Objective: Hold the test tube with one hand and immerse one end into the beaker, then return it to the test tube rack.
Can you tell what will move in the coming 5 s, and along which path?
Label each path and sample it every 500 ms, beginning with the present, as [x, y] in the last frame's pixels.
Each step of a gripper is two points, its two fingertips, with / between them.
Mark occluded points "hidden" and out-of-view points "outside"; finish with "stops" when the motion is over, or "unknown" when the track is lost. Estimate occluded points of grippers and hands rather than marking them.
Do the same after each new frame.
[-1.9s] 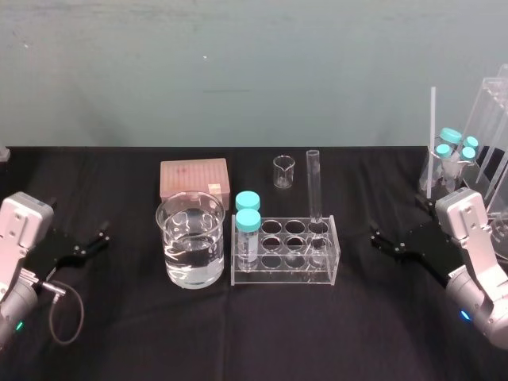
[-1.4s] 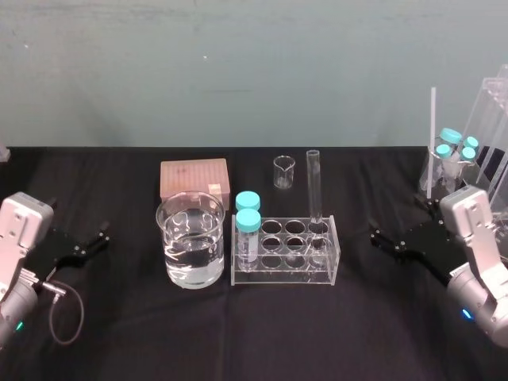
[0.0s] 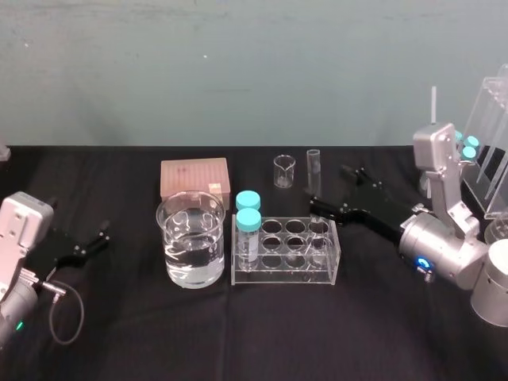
glass test tube: [315, 202] [315, 202] [315, 202] [315, 202] [316, 201] [319, 200] [318, 198] [317, 195] [326, 169] [339, 150] [351, 131]
robot's right gripper: [301, 189]/[336, 169] [288, 186]/[322, 166] [287, 185]/[320, 165] [288, 184]/[318, 166] [297, 179]/[311, 170] [300, 177]/[309, 172] [298, 175]/[307, 169] [298, 170]/[306, 164] [310, 138]/[319, 132] [337, 82]/[348, 75] [345, 87]/[355, 81]

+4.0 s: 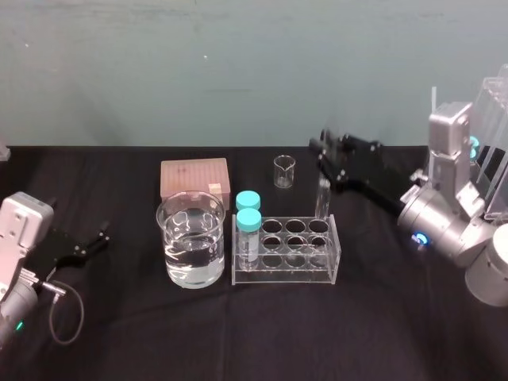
glass test tube: [326, 169] [339, 150] [351, 131] [358, 121] [356, 124] [354, 127] [352, 129] [351, 130] [349, 132] [325, 110] [242, 110]
robot's right gripper: [310, 138]/[319, 132] [337, 82]/[348, 75] [345, 87]/[355, 81] [342, 91]/[352, 85] [339, 95]/[350, 89] [338, 97]/[348, 92] [337, 99]/[347, 93] [335, 100]/[345, 95] [333, 102]/[343, 96] [306, 82]/[316, 75] [220, 81]/[228, 72]

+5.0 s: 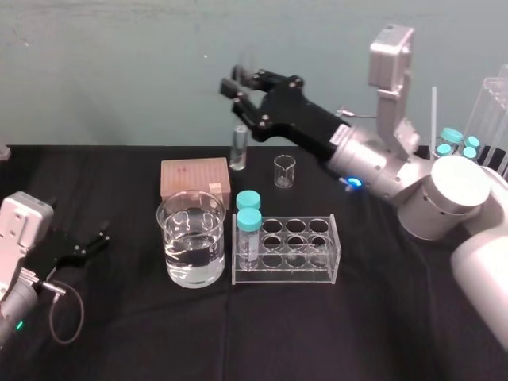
glass test tube: [242, 110] [225, 134] [207, 158] [190, 183] [190, 186] [191, 189] [194, 192] stops
robot's right gripper: [220, 81]/[228, 72] [173, 120]/[180, 111] [164, 146]/[171, 137] [165, 158]/[172, 149] [165, 164]/[171, 155] [167, 168]/[173, 159] [169, 171]/[175, 162] stops

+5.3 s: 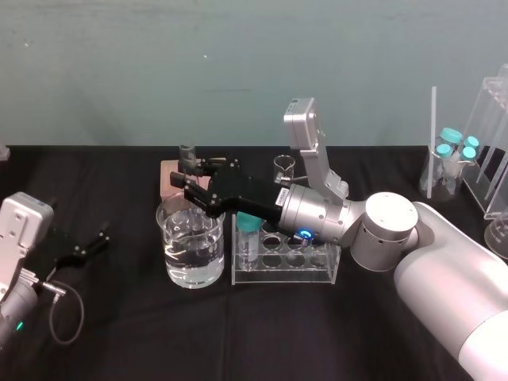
glass test tube: [194, 195] [194, 195] [194, 196] [194, 196] [194, 197] [194, 197] [194, 197] [194, 191] [194, 185] [200, 145] [287, 94]
robot's right gripper: [169, 175]/[175, 166] [169, 175]/[176, 166] [170, 174]/[176, 165] [170, 176]/[176, 167] [170, 177]/[176, 168] [170, 177]/[176, 168] [169, 177]/[176, 168] [169, 177]/[175, 168] [169, 169]/[175, 161] [176, 120]/[183, 110] [268, 67]/[278, 59]

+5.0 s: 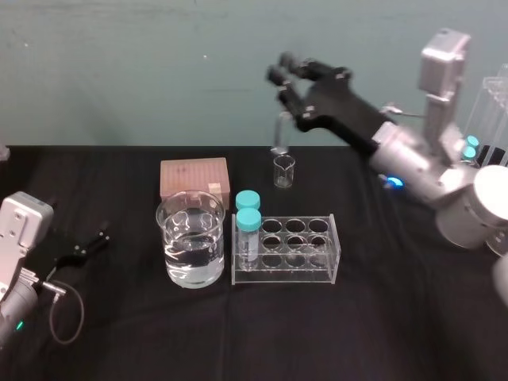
glass test tube: [287, 94] [336, 148] [332, 160] [328, 172] [325, 183] [323, 191] [321, 196] [320, 200] stops
robot's right gripper: [268, 67]/[278, 59] [318, 120]/[328, 113] [320, 143]/[329, 138] [311, 149]/[320, 143] [309, 154]/[319, 148] [308, 164]/[317, 158] [305, 169]/[314, 163] [303, 174]/[312, 169] [304, 178]/[312, 173] [303, 180]/[311, 174] [297, 182]/[316, 170]

